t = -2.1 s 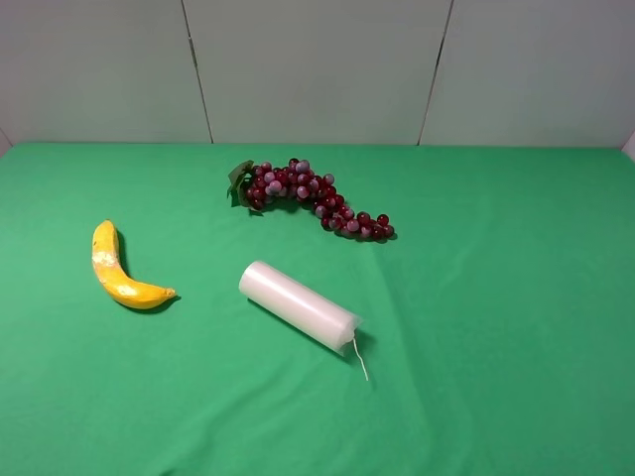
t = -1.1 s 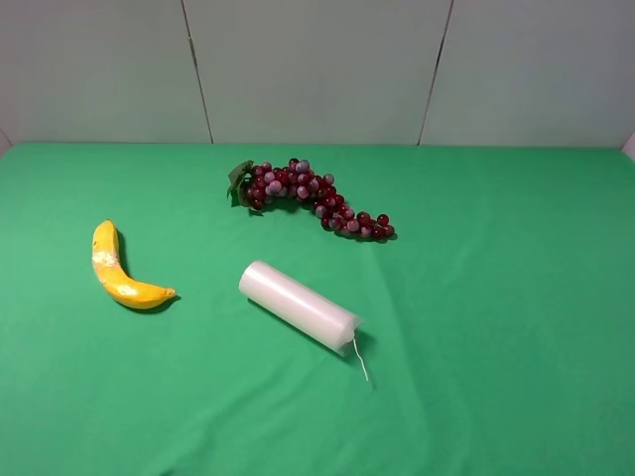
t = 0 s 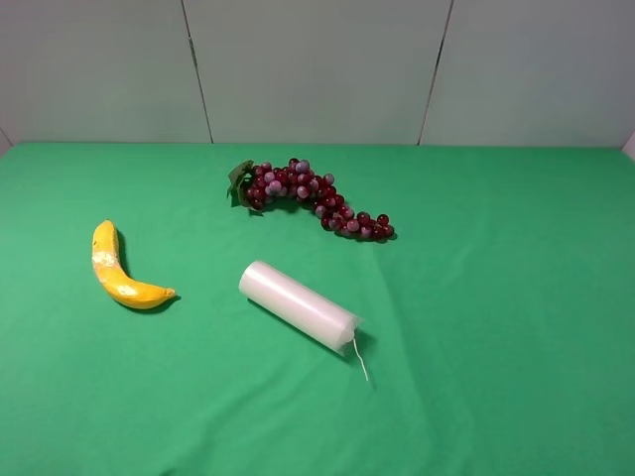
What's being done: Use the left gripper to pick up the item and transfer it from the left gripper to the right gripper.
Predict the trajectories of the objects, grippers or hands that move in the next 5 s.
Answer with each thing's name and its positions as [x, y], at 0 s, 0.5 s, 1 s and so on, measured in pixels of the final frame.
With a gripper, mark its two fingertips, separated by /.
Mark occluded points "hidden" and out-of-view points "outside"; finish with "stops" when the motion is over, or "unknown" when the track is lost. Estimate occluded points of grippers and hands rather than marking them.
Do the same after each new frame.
yellow banana: [121, 275] [121, 275] [121, 275] [121, 275] [121, 275] [121, 275] [121, 275] [121, 275] [134, 273] [132, 272] [127, 242]
left gripper: outside outside [1, 310]/[48, 266] [14, 322]/[111, 280] [58, 310]/[145, 271] [73, 314]/[150, 276] [89, 318]/[155, 281] [105, 322]/[161, 285] [119, 313]/[149, 293] [117, 312]/[146, 295] [104, 283]/[136, 269]

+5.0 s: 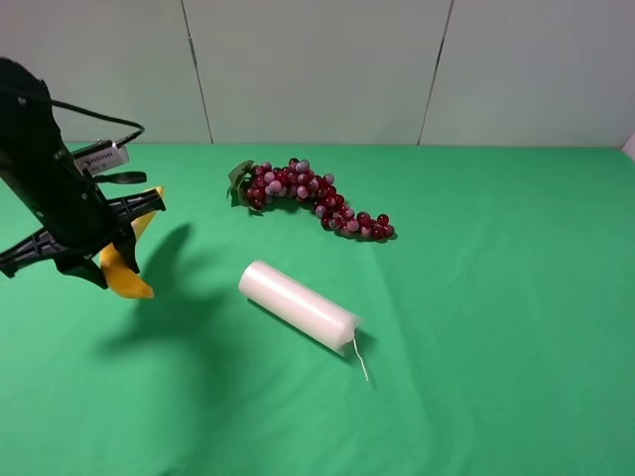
yellow banana: [126, 247] [138, 196] [150, 175] [194, 173] [268, 172] [314, 196] [329, 206] [331, 207] [333, 205] stops
left gripper: [105, 288]/[137, 273] [96, 235]/[131, 230] [95, 205]/[130, 207] [135, 193]/[166, 201] [206, 185]/[231, 197] [249, 201]/[269, 217] [261, 205]/[280, 224] [263, 205]/[280, 224] [264, 203]/[282, 222] stops
right gripper: outside outside outside outside outside outside outside outside outside [550, 148]/[607, 203] [504, 154]/[555, 203]

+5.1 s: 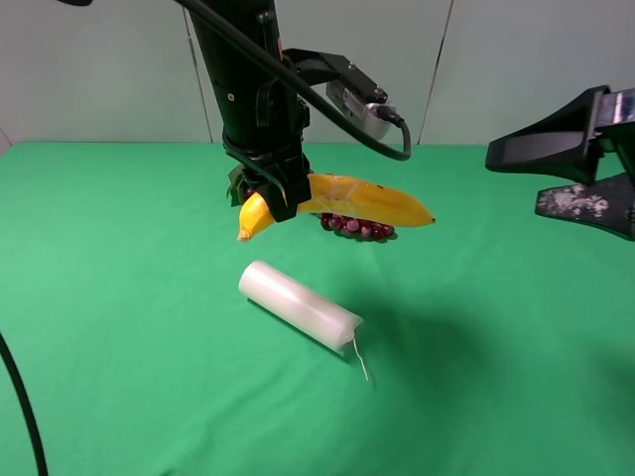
left gripper: [266, 200]/[285, 219] [266, 200]/[285, 219] [267, 199]/[286, 218] [267, 199]/[286, 218] [267, 199]/[286, 218] [266, 200]/[285, 218] [265, 200]/[284, 219] [260, 195]/[291, 224] [250, 185]/[304, 233] [212, 168]/[273, 216] [108, 124]/[184, 167]
right gripper: [488, 157]/[538, 202] [451, 162]/[486, 205] [425, 167]/[448, 210] [380, 179]/[404, 211] [356, 182]/[381, 210] [358, 185]/[379, 207] [364, 191]/[377, 204] [366, 196]/[375, 203] stops

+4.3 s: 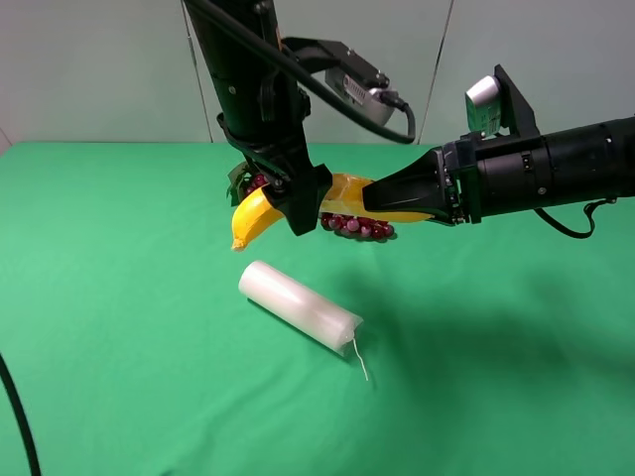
yellow banana: [328, 202] [328, 203] [328, 203] [328, 206] [329, 208] [330, 209] [343, 205] [368, 191] [450, 162] [515, 182] [535, 224]
left gripper: [250, 183]/[305, 233] [146, 140]/[216, 185] [42, 97]/[127, 136] outside outside outside outside outside outside outside outside
right gripper: [364, 197]/[374, 204] [365, 198]/[374, 205] [365, 199]/[374, 206] [365, 202]/[374, 209] [366, 204]/[375, 211] [366, 204]/[375, 211] [375, 201]/[385, 206] [396, 190]/[409, 192] [473, 163]/[487, 164] [533, 182]/[549, 181] [549, 227]/[566, 223]

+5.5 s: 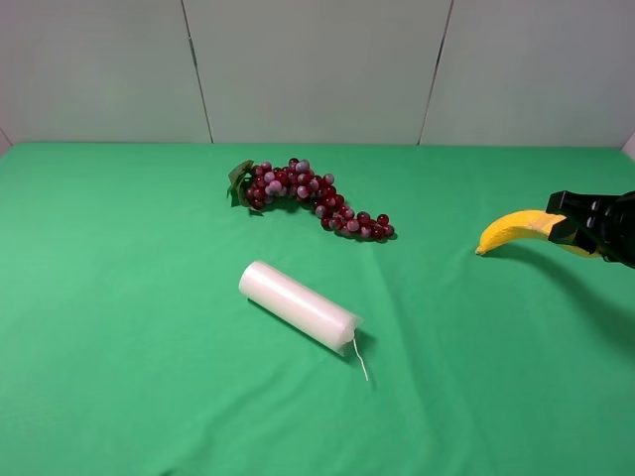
yellow banana: [538, 230] [540, 255] [545, 274] [549, 294] [554, 313] stops
right gripper: [550, 234]/[568, 230] [532, 233]/[594, 254] [528, 223]/[594, 244] [524, 213]/[594, 233] [520, 203]/[594, 222] outside outside outside outside outside outside

